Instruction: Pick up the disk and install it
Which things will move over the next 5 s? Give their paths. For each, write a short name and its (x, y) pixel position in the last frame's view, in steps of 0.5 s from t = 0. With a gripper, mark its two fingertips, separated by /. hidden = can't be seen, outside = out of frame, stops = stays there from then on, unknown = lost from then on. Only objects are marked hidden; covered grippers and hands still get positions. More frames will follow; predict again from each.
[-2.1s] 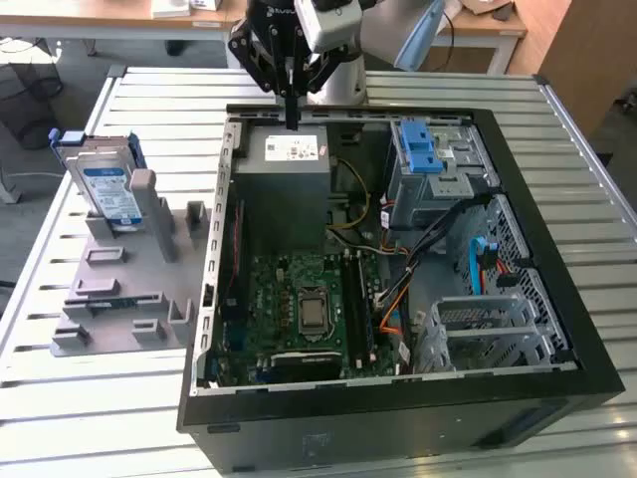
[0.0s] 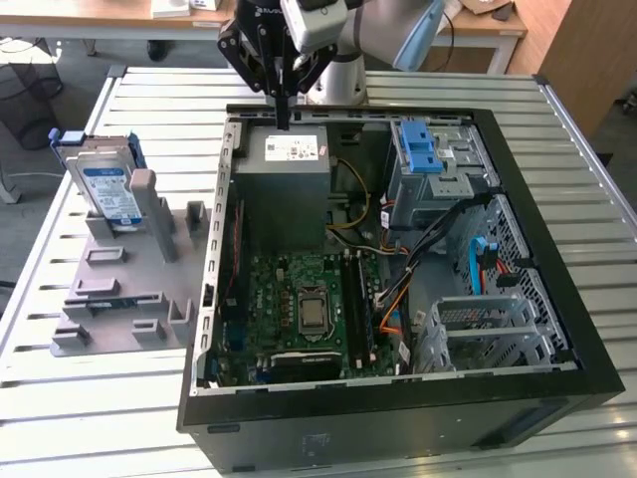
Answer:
robot gripper: (280, 129)/(287, 129) (276, 129)/(283, 129) (273, 129)/(280, 129) (269, 129)/(276, 129) (266, 129)/(273, 129) (264, 129)/(271, 129) (261, 129)/(268, 129) (259, 130)/(266, 130) (256, 130)/(263, 130) (253, 130)/(259, 130) (249, 130)/(256, 130)

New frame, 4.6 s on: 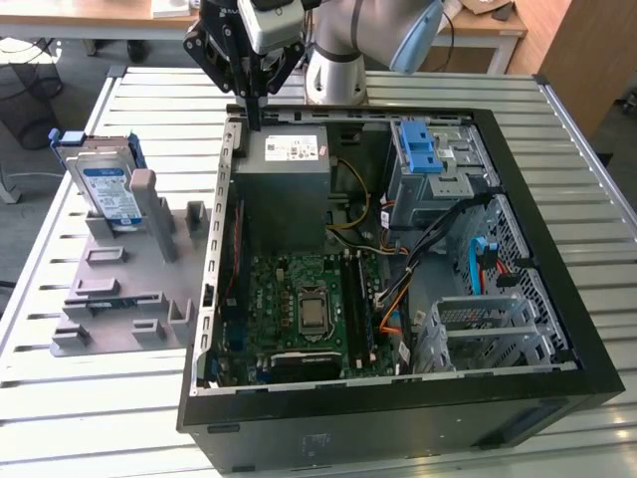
robot gripper: (252, 130)/(259, 130) (249, 130)/(256, 130) (246, 130)/(253, 130) (242, 130)/(249, 130) (239, 130)/(246, 130) (236, 131)/(243, 131) (234, 131)/(241, 131) (231, 131)/(238, 131) (227, 130)/(234, 130) (223, 129)/(230, 129) (219, 128)/(226, 128)

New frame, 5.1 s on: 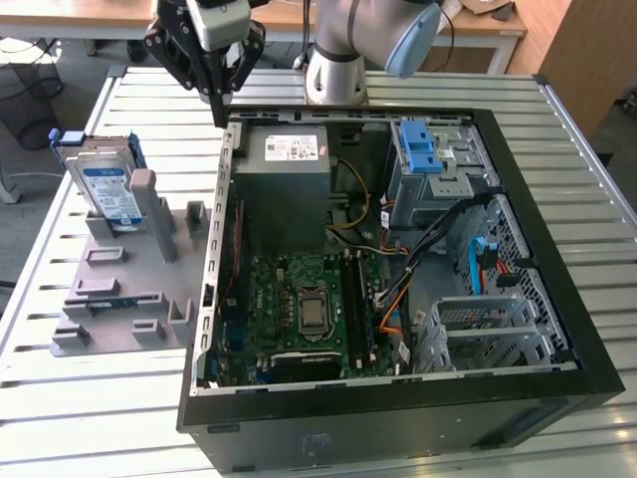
robot gripper: (218, 127)/(225, 127) (209, 124)/(216, 124) (199, 121)/(206, 121) (190, 117)/(197, 118) (187, 116)/(194, 117) (186, 116)/(193, 116) (186, 116)/(193, 116) (183, 116)/(190, 116) (176, 116)/(183, 116) (165, 116)/(172, 116) (155, 117)/(162, 117)

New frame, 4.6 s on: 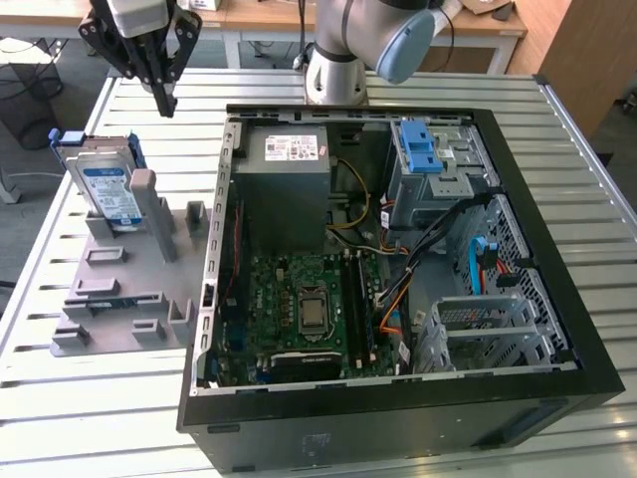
robot gripper: (163, 116)/(170, 116) (153, 117)/(160, 117) (142, 118)/(149, 118) (132, 118)/(139, 118) (121, 118)/(128, 118) (119, 118)/(126, 119) (115, 118)/(122, 119) (107, 118)/(114, 119) (96, 117)/(102, 118) (81, 113)/(88, 114) (69, 112)/(76, 113)

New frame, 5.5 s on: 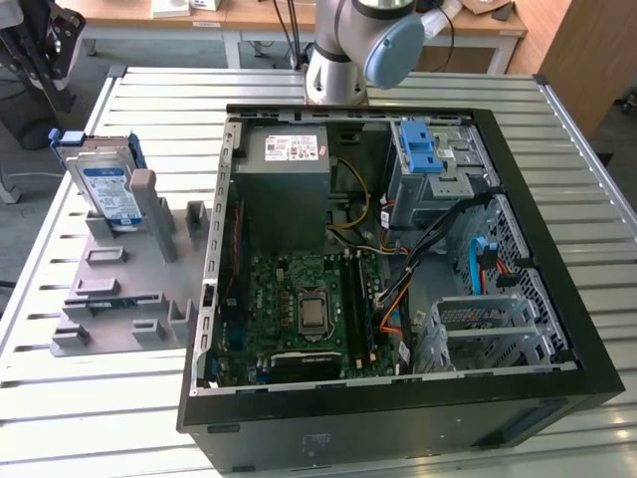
robot gripper: (60, 112)/(67, 113) (55, 112)/(62, 113) (51, 112)/(58, 113) stops

